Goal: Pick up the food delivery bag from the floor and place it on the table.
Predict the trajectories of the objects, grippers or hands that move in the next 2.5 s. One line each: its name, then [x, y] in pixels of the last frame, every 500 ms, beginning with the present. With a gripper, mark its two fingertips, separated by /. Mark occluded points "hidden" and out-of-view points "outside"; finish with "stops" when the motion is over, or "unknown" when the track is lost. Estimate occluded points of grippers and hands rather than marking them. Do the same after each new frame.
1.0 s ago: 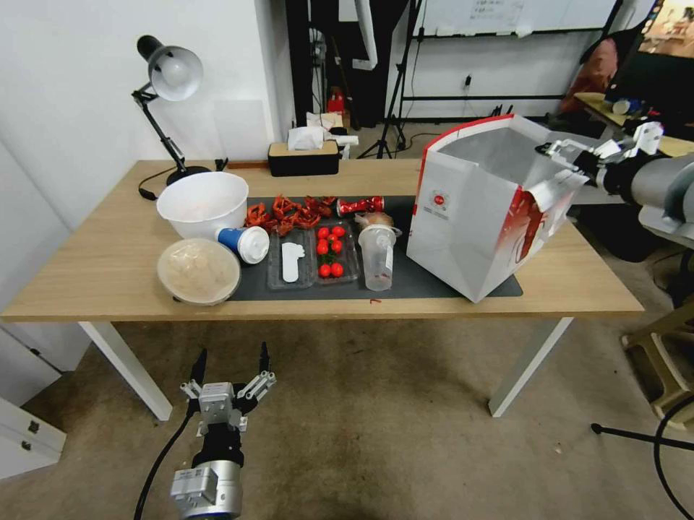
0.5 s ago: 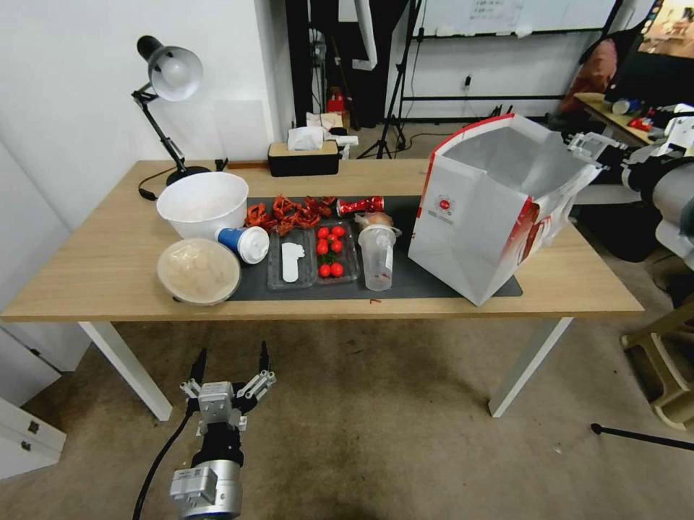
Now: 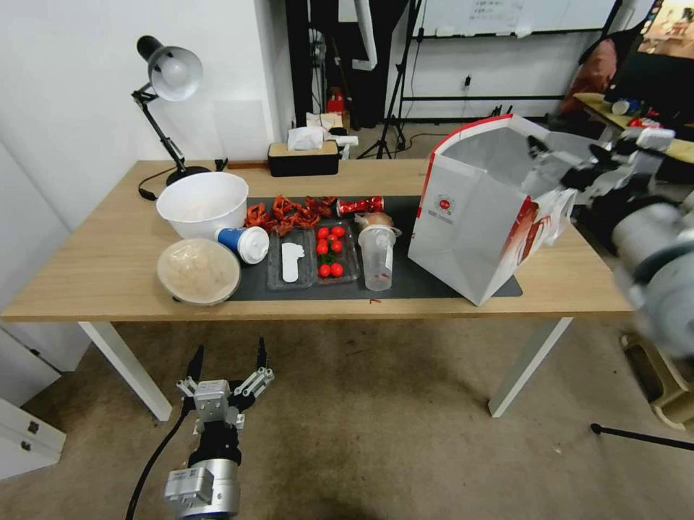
robot's right gripper: [587, 145]/[527, 138] [543, 202]/[476, 217] [538, 310]/[474, 319] [526, 355]/[464, 359] [522, 345]/[460, 352] [524, 339]/[461, 346]

